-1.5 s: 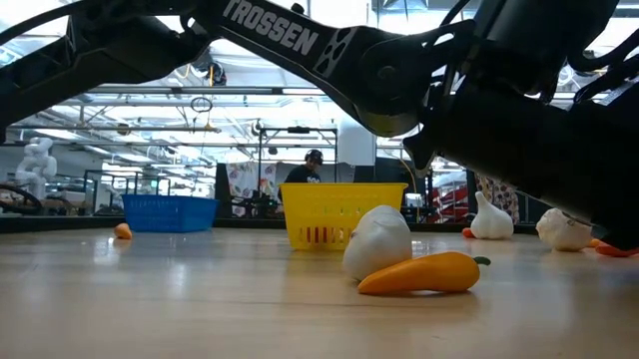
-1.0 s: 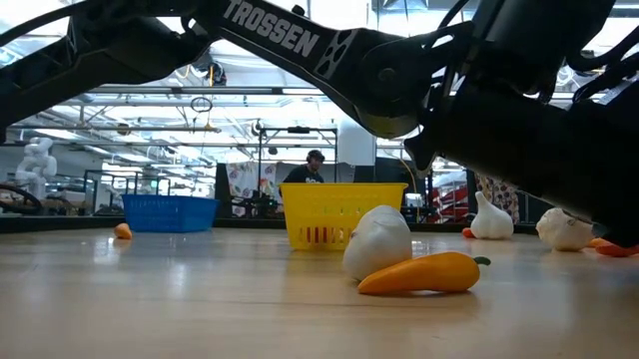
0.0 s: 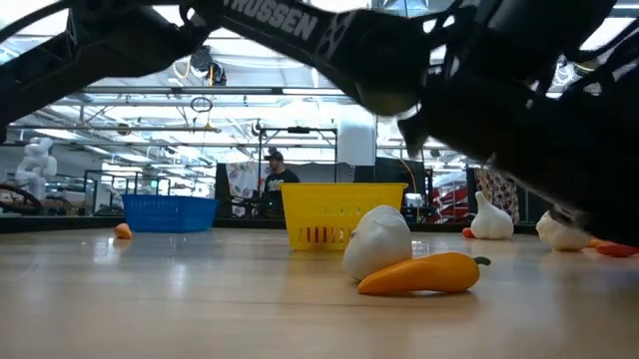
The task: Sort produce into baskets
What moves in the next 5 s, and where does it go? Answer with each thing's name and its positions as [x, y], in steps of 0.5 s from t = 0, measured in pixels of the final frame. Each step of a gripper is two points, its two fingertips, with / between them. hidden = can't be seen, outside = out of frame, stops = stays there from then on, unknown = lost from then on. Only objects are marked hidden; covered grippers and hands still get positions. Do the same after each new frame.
robot's left gripper: outside [564, 118]/[572, 112] [353, 157]/[350, 158] [349, 174]/[348, 175] [362, 168]/[365, 169] [434, 130]/[446, 126] [524, 163]/[550, 147] [531, 193]/[560, 185] [545, 212]/[574, 209] [559, 206]/[588, 204] [561, 237]/[592, 239]

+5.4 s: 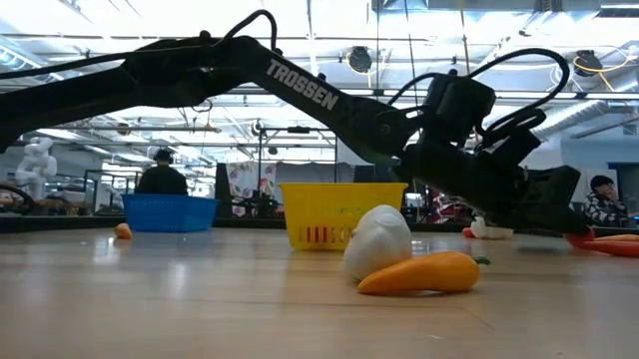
robot's left gripper: [561, 229]/[592, 232] [556, 235]/[586, 239] [550, 243]/[580, 247] stops
robot's right gripper: outside outside [618, 174]/[618, 174] [607, 195]/[607, 195] [602, 224]/[602, 224] [589, 238]/[589, 238] [582, 241]/[582, 241] [575, 239]/[575, 239] [572, 239]/[572, 239] [572, 238]/[572, 238] [581, 218]/[581, 218]

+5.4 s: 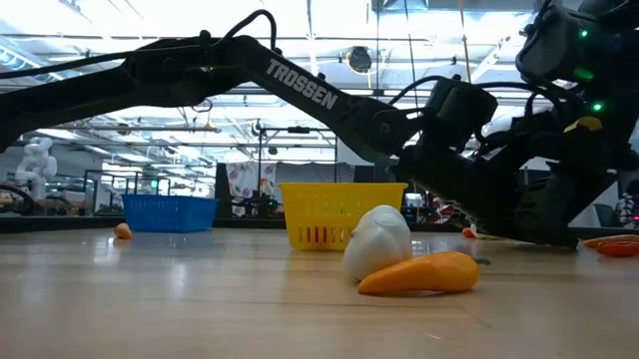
beige garlic bulb: hidden hidden hidden hidden hidden hidden [334, 46] [334, 117] [342, 149] [348, 158] hidden
robot's left gripper: [547, 244]/[577, 248] [547, 244]/[576, 248] [550, 244]/[567, 246] [548, 247]/[561, 248] [484, 179]/[491, 181] [346, 115]/[346, 114] [337, 53]/[337, 50] [337, 134]/[338, 132] [343, 166]/[344, 163] [349, 170]/[350, 168] [337, 157]/[337, 156]
robot's right gripper: [563, 225]/[563, 225] [562, 228]/[562, 228] [564, 229]/[564, 229] [578, 215]/[578, 215] [581, 193]/[581, 193] [578, 188]/[578, 188] [564, 181]/[564, 181] [564, 177]/[564, 177] [492, 115]/[492, 115] [468, 124]/[468, 124] [473, 162]/[477, 162]

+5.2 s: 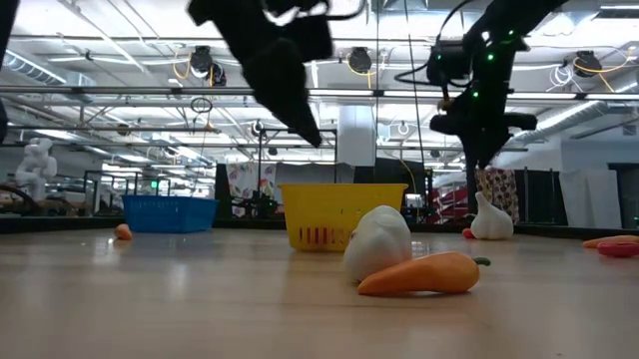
small red-orange vegetable: [471, 232] [471, 232] [471, 233] [471, 233] hidden [413, 142] [371, 136] [340, 137] hidden hidden hidden
robot's left gripper: [320, 146]/[319, 145] [318, 89]/[317, 78] [315, 90]/[313, 79] [311, 93]/[309, 83] [308, 96]/[303, 85] [297, 104]/[290, 92] [253, 76]/[243, 62] [250, 58]/[238, 37] [247, 55]/[233, 34] [246, 59]/[231, 40] [253, 65]/[242, 53]
robot's right gripper: [471, 171]/[480, 170] [476, 195]/[497, 192] [489, 225]/[513, 223] [492, 236]/[516, 234] [498, 234]/[504, 234] [444, 175]/[449, 177] [371, 120]/[374, 125] [329, 138]/[337, 144] [337, 140]/[348, 147] [385, 119]/[395, 132] [633, 82]/outside

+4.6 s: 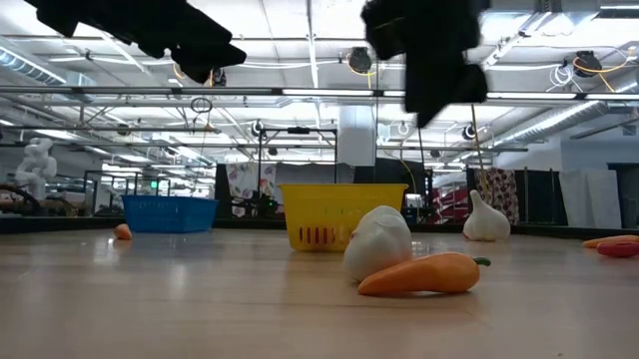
robot's left gripper: [246, 59]/[231, 41] [255, 67]/[245, 56] [258, 66]/[248, 55] [262, 54]/[254, 41] [263, 53]/[254, 40] [263, 53]/[254, 40] [262, 53]/[252, 39] [260, 55]/[251, 41] [257, 64]/[247, 50] stops
robot's right gripper: [411, 113]/[421, 127] outside outside outside outside outside outside [363, 136]/[370, 141] [341, 154]/[348, 156] [346, 158]/[355, 160] [341, 156]/[360, 160]

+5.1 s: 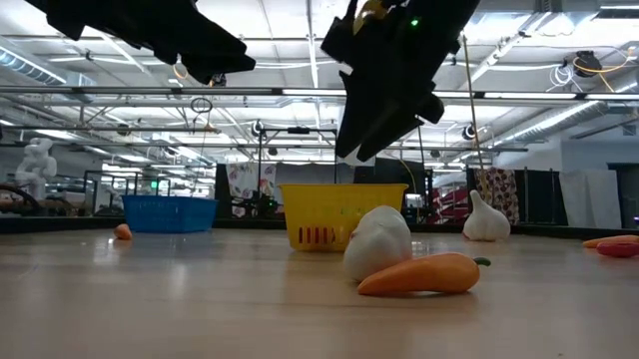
round white garlic bulb: [377, 244] [377, 244] [377, 244] [377, 244] [377, 244] [364, 245] [357, 244] [355, 243] hidden hidden hidden
orange pepper with green stem: [425, 274] [425, 274] [425, 274] [425, 274] [425, 274] [557, 278] [631, 273] [637, 263] stops
robot's left gripper: [256, 67]/[246, 52] [261, 60]/[244, 39] [365, 45]/[342, 5] [409, 186]/[398, 191] [403, 234]/[386, 258] [400, 259]/[387, 289] [394, 265]/[382, 291] [391, 272]/[382, 288] [342, 117]/[332, 105] [216, 143]/[215, 146] [169, 184]/[179, 185]
robot's right gripper: [342, 154]/[361, 159] [412, 88]/[425, 111] [513, 22]/[505, 62] outside/[567, 46] [586, 3]/[567, 51] stops

